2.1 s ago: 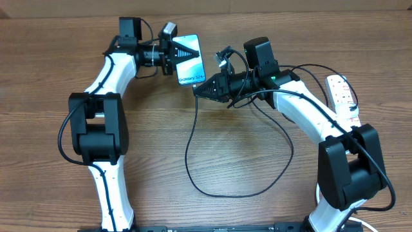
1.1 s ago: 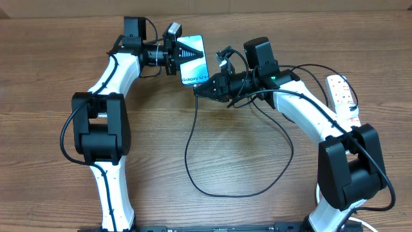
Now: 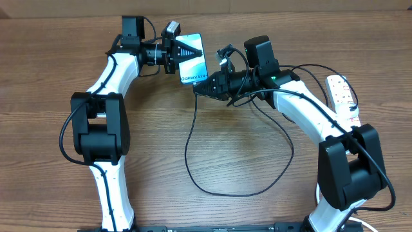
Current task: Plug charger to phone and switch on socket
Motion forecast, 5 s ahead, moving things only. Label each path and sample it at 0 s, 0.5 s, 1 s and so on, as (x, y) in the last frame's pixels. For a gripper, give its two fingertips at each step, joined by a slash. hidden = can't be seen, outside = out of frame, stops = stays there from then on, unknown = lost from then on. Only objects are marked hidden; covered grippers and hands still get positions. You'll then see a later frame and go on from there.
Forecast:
robot's right gripper: (196, 91)/(196, 91) (197, 90)/(197, 90) (200, 86)/(200, 86) (199, 83)/(199, 83) (196, 79)/(196, 79) (204, 74)/(214, 83) (198, 90)/(202, 94) (198, 88)/(200, 89) (199, 89)/(199, 89) (198, 86)/(198, 86) (195, 81)/(202, 85)

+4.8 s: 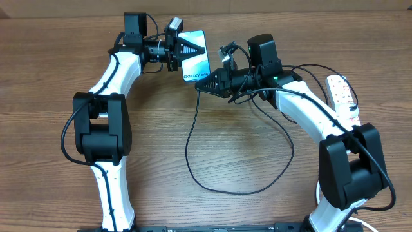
Galaxy smartphone: (194, 55) (198, 58) (200, 65) (198, 90) (195, 103) (199, 100) (201, 102) stops
black charging cable plug: (198, 86) (201, 89) (204, 95) (203, 116) (200, 129) (203, 127) stops
robot's left gripper: (204, 53)/(204, 52) (209, 55)/(209, 55) (209, 60)/(209, 60) (203, 95)/(203, 95) (196, 103)/(200, 101) (194, 102)/(201, 99) (194, 100)/(196, 100) (191, 101)/(198, 98) (177, 103)/(194, 94) (175, 102)/(175, 102) (148, 106)/(174, 98)
robot's right gripper: (198, 86)/(198, 86) (196, 80)/(211, 88) (206, 81)/(224, 88) (216, 84)/(235, 91) (224, 87)/(247, 94) (226, 87)/(250, 94) (225, 92)/(249, 98) (219, 97)/(242, 103) (262, 81)/(285, 90) (343, 91)/(367, 116) (387, 105)/(406, 136)

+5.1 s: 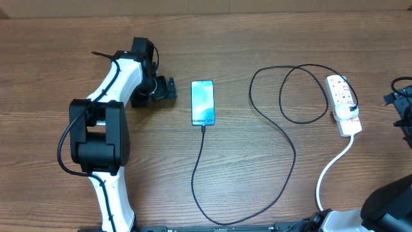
robot's right gripper: (389, 106)/(408, 137) (376, 115)/(391, 145) (368, 122)/(381, 151) (366, 121)/(379, 150) (363, 120)/(378, 147) (358, 119)/(372, 146) (357, 120)/(372, 146) (356, 122)/(371, 148) (354, 121)/(370, 147) (351, 123)/(366, 147) (355, 121)/(372, 147)

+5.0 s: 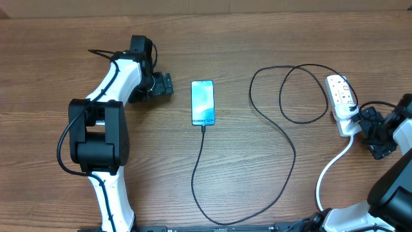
robot's right gripper: (355, 121)/(372, 147) (358, 119)/(374, 145) (357, 120)/(374, 146) (353, 122)/(368, 148) (356, 120)/(371, 146) (361, 116)/(377, 142) (358, 120)/(373, 146) stops

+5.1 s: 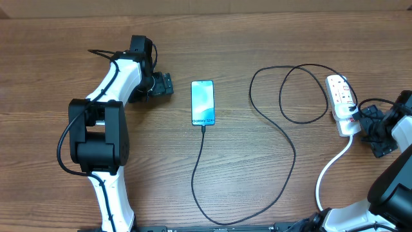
robot's right gripper: (355, 121)/(372, 147) (349, 122)/(366, 148) (350, 122)/(367, 148) (355, 116)/(370, 141) (353, 113)/(368, 138) (350, 104)/(365, 128) (350, 108)/(366, 132) (352, 113)/(368, 137) (347, 108)/(362, 131) (348, 108)/(363, 131) (348, 112)/(362, 137)

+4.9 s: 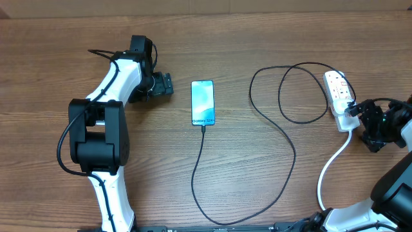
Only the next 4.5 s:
robot's left gripper: (142, 99)/(168, 92) (142, 99)/(168, 92) (142, 99)/(168, 92) (142, 99)/(168, 92) (142, 99)/(168, 92) (142, 99)/(168, 92) (142, 99)/(168, 92) (142, 99)/(168, 92) (144, 99)/(171, 93) (146, 73)/(177, 68)
robot's right gripper: (348, 112)/(362, 137) (349, 114)/(364, 139) (330, 110)/(356, 127) (335, 115)/(364, 130) stops

